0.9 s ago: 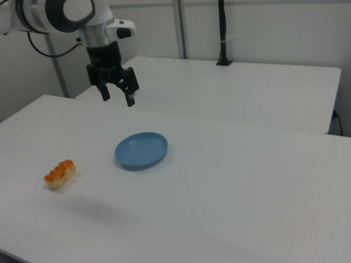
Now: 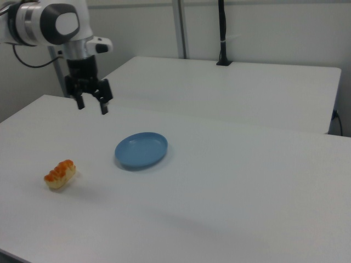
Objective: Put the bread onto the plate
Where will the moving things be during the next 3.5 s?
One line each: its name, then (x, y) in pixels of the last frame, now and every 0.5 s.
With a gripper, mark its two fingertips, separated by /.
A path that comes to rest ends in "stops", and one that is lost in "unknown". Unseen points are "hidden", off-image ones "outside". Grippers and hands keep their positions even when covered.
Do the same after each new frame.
orange-topped bread: (60, 174) (60, 174) (60, 174) (58, 166) (61, 150) (90, 149) (120, 149) (145, 148)
gripper: (107, 113)/(85, 109) (77, 146)/(58, 142) (70, 170)/(50, 167) (70, 178)/(58, 176) (65, 145)/(58, 145) (121, 126)/(114, 125) (148, 144)/(140, 142) (154, 146)/(137, 141)

